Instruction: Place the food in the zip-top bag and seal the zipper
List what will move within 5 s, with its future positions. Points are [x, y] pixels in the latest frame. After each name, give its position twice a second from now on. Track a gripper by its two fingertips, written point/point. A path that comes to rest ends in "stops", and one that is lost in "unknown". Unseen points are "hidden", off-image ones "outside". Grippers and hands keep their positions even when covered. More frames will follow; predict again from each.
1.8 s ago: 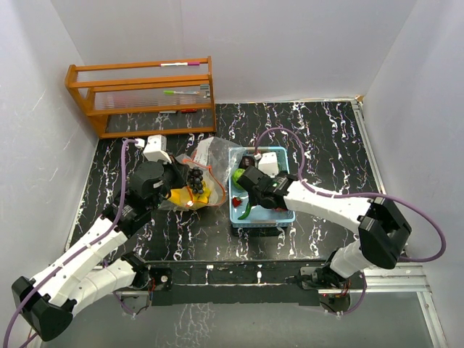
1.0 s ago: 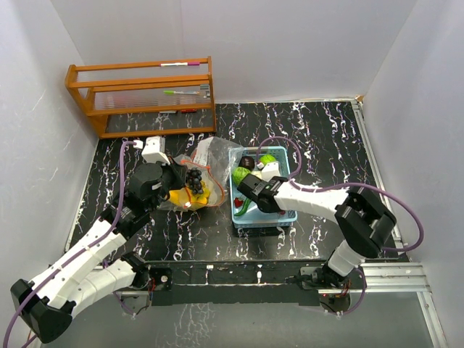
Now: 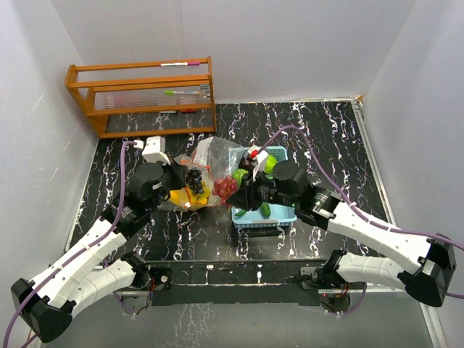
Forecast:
clear zip bag with orange zipper: [194, 187] [193, 187] [190, 188] [183, 188] [184, 193] [185, 197] [189, 196] [197, 193] [200, 190] stops
clear zip bag with orange zipper: [216, 161] [216, 161] [215, 160] [215, 160] [215, 159] [214, 158] [213, 157] [212, 156] [211, 155] [209, 154] [210, 158]
red grape bunch: [225, 187] [204, 190] [194, 175] [191, 177] [190, 183] [190, 188] [192, 189] [193, 189] [193, 187] stops
yellow banana bunch: [188, 195] [188, 195] [186, 196] [181, 197] [180, 201] [180, 205] [187, 204] [197, 202] [203, 198] [206, 192] [207, 194]
dark grape bunch: [194, 181] [194, 179] hidden hidden hidden hidden [199, 182] [203, 179] [204, 177] [202, 175] hidden
robot's left gripper: [185, 166]/[186, 166] [186, 167]/[188, 167] [189, 171]/[190, 170] [191, 174]/[193, 174] [192, 174]/[193, 174] [187, 173]/[188, 173] [185, 167]/[186, 167] [185, 169]/[186, 169] [189, 180]/[204, 182] [191, 197]/[210, 206] [187, 195]/[208, 204]
robot's right gripper: [227, 198]/[230, 196] [208, 201]/[209, 198] [191, 184]/[193, 181] [188, 181]/[190, 179] [179, 200]/[186, 188] [198, 182]/[212, 166] [217, 201]/[234, 192] [215, 186]/[216, 185] [218, 174]/[219, 174] [216, 164]/[218, 164] [216, 155]/[217, 155]

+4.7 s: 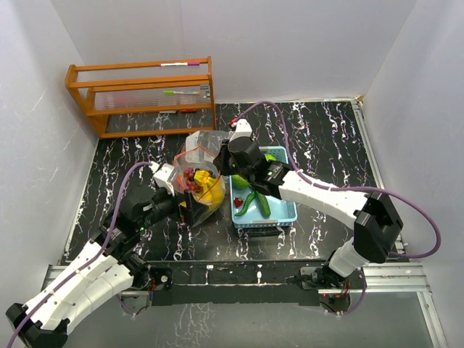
clear zip bag with orange zipper: [199, 186] [201, 192] [204, 199] [206, 206] [206, 211] [205, 214] [204, 214] [204, 214] stops
clear zip bag with orange zipper: [208, 154] [212, 162] [216, 169] [221, 177] [221, 181] [221, 181] stops
red grape bunch: [191, 181] [194, 189] [197, 198] [199, 206] hidden hidden hidden hidden hidden hidden [195, 204]
yellow banana bunch: [207, 189] [207, 198] [207, 206] [207, 215] [207, 221] [206, 223] [205, 225] [205, 224] [206, 222] [207, 219] [207, 217]
robot's left gripper: [188, 197]/[209, 206] [195, 198]/[211, 205] [209, 196]/[211, 197] [199, 187]/[201, 189] [203, 206]/[205, 208] [202, 210]/[204, 213] [205, 208]/[206, 210] [204, 205]/[205, 207] [202, 203]/[204, 205] [203, 203]/[204, 206] [191, 196]/[201, 210]
robot's right gripper: [215, 160]/[217, 160] [214, 154]/[216, 154] [216, 155]/[218, 155] [238, 163]/[246, 164] [235, 185]/[247, 175] [216, 213]/[218, 196] [210, 226]/[208, 208] [201, 196]/[206, 178] [205, 215]/[208, 198] [207, 209]/[207, 206] [210, 195]/[211, 193]

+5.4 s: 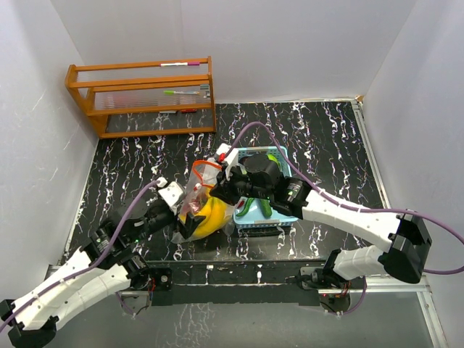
clear zip bag with orange zipper: [203, 206] [205, 207] [205, 207] [205, 208] [203, 212] [201, 220] [199, 223] stops
clear zip bag with orange zipper: [220, 185] [220, 185] [220, 185] [220, 185] [217, 188] [214, 199] [213, 204] stops
red grape bunch: [193, 203] [195, 205] [195, 205] [196, 207] [193, 209] [191, 214] [188, 217] stops
yellow banana bunch: [207, 215] [209, 215] [209, 215] [210, 215] [204, 217] [201, 222] stops
robot's left gripper: [187, 193]/[206, 215] [190, 181]/[207, 196] [199, 186]/[210, 196] [204, 192]/[205, 193] [193, 192]/[195, 194] [196, 206]/[197, 208] [189, 208]/[190, 209] stops
robot's right gripper: [209, 192]/[210, 191] [210, 195]/[211, 194] [210, 195]/[211, 193] [210, 195]/[211, 193] [219, 199]/[226, 181] [197, 205]/[194, 184] [194, 212]/[187, 199] [189, 211]/[182, 199] [187, 211]/[181, 201] [185, 209]/[182, 203] [185, 204]/[184, 201]

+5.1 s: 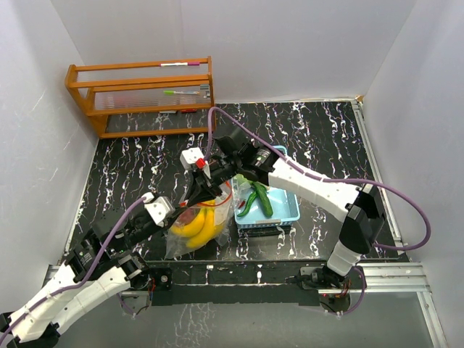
clear zip bag with orange zipper: [198, 223] [194, 222] [184, 201] [168, 185] [162, 178] [170, 174] [167, 170] [164, 165] stops
clear zip bag with orange zipper: [212, 204] [210, 207] [210, 207] [210, 207] [210, 207] [212, 207] [217, 205] [222, 204] [240, 194] [257, 183] [256, 178]
red grape bunch: [186, 216] [184, 211] [170, 190] [165, 179] hidden hidden hidden hidden hidden hidden hidden
yellow banana bunch: [199, 224] [195, 223] [178, 206] [166, 190] [167, 181] [177, 178] [173, 175] [168, 173] [167, 172] stops
robot's left gripper: [187, 205]/[188, 207] [183, 202]/[184, 203] [156, 177]/[158, 178] [147, 160]/[149, 161] [140, 148]/[155, 149] [131, 152]/[164, 152] [140, 151]/[173, 154] [148, 163]/[179, 169] [150, 158]/[180, 162] [186, 163]/[203, 173] [211, 175]/[219, 190]
robot's right gripper: [187, 204]/[185, 200] [196, 197]/[195, 194] [215, 188]/[215, 185] [225, 186]/[230, 169] [232, 167]/[252, 154] [235, 188]/[253, 181] [229, 198]/[243, 192] [241, 188]/[242, 187] [250, 158]/[251, 157] [266, 152]/[267, 150] [269, 142]/[270, 140]

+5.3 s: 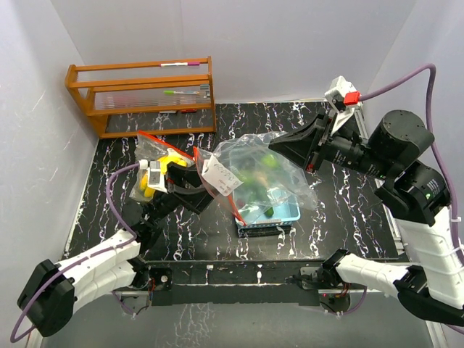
clear zip bag with orange zipper: [255, 178] [255, 180] [250, 181] [223, 169] [201, 160] [203, 161] [204, 162] [212, 175] [197, 179] [179, 177] [189, 187]
robot's left gripper: [216, 171]/[221, 186] [231, 169]/[231, 181] [232, 175]/[232, 176] [206, 149]/[208, 149] [193, 156]/[194, 156] [193, 157]/[195, 157] [195, 157]/[197, 157] [184, 179]/[186, 179] [174, 179]/[176, 180] [157, 163]/[159, 164] [180, 180]/[182, 180]
robot's right gripper: [269, 143]/[270, 141] [267, 147]/[268, 145] [270, 139]/[277, 133] [266, 148]/[282, 138] [211, 182]/[224, 170] [200, 180]/[214, 169] [206, 169]/[208, 168] [246, 163]/[248, 163] [238, 173]/[250, 170] [241, 176]/[265, 167] [260, 189]/[285, 186]

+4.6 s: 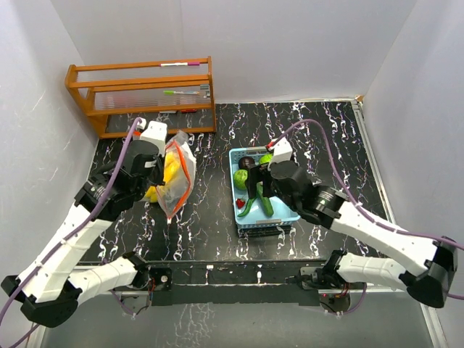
clear zip bag with orange zipper: [175, 175] [193, 190] [201, 190] [201, 190] [204, 189] [206, 189] [210, 188] [213, 186] [217, 185] [217, 186] [212, 187]
green cucumber: [263, 198] [263, 198] [263, 198] [263, 194] [248, 188] [234, 182] [225, 177] [224, 176] [222, 174] [226, 174] [231, 174]
robot's left gripper: [158, 165]/[159, 165] [187, 179]/[188, 180] [198, 180]/[200, 181] [199, 180]/[200, 181] [200, 181]/[202, 182] [204, 183]/[205, 183] [212, 177]/[214, 177] [219, 175]/[221, 176] [221, 177]/[222, 178] [224, 178]/[225, 178] [215, 178]/[216, 178]
robot's right gripper: [246, 181]/[271, 174] [259, 191]/[283, 187] [255, 194]/[277, 189] [259, 191]/[263, 190] [263, 177]/[268, 175] [242, 162]/[246, 159] [223, 174]/[227, 172] [230, 168]/[235, 168] [221, 171]/[226, 169] [234, 170]/[240, 169] [228, 176]/[235, 174]

